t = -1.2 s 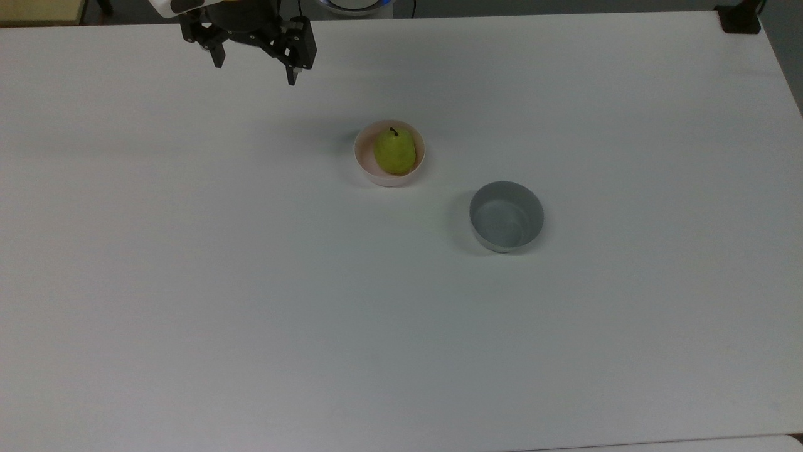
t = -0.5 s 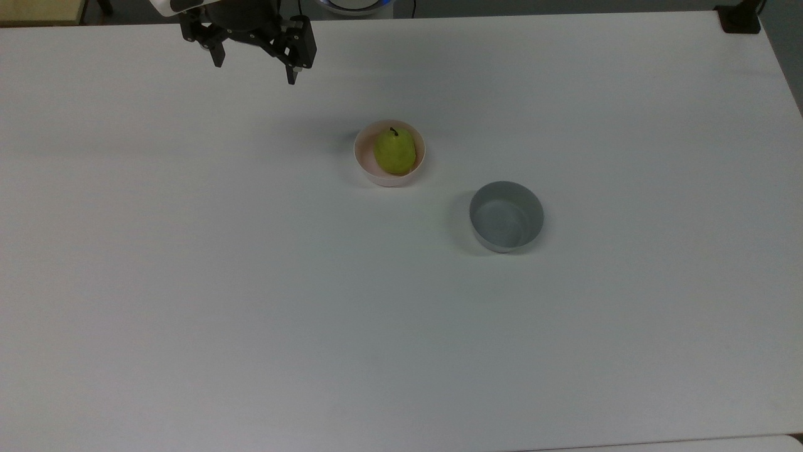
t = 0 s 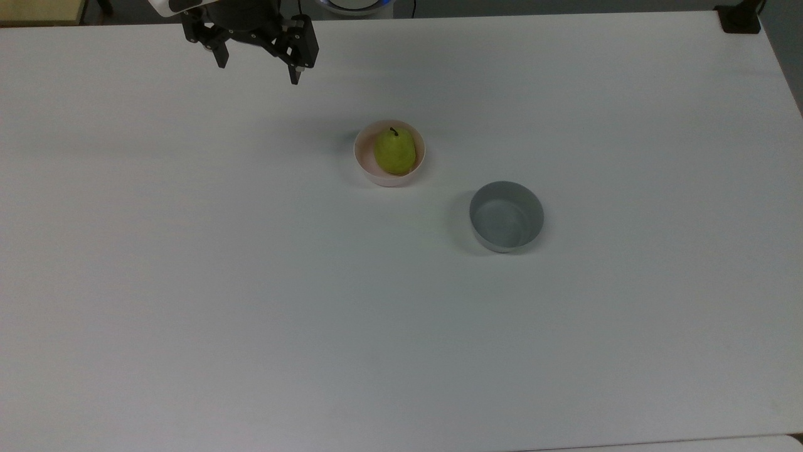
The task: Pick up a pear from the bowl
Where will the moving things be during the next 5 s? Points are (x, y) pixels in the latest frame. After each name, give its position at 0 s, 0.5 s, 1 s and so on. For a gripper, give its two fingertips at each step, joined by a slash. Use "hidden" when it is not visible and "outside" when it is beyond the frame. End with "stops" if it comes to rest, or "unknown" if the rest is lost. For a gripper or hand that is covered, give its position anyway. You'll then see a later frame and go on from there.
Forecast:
gripper: (229, 64)/(294, 78) (233, 65)/(298, 77) (269, 72)/(336, 76) (334, 76)/(401, 72) (366, 110)/(424, 103) (361, 140)/(412, 132) (373, 147)/(421, 137) (380, 152)/(420, 142) (379, 152)/(416, 144) (372, 152)/(409, 144) (374, 119)/(415, 109)

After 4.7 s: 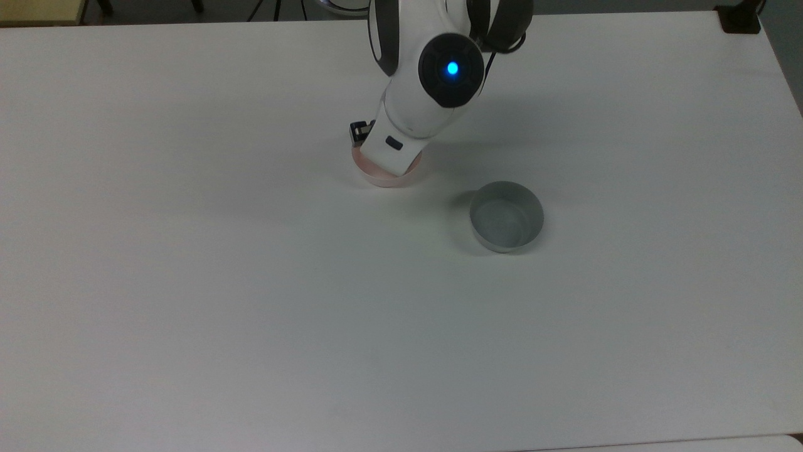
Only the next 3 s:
green pear: hidden (389, 102) (297, 102) (277, 136) (281, 169) (282, 181) (282, 181)
gripper: (371, 142)/(410, 134) (365, 101)/(408, 92) (279, 101)/(324, 95) (256, 135)/(299, 131) (263, 174)/(304, 171) (254, 180)/(306, 175) (248, 170)/(304, 168)

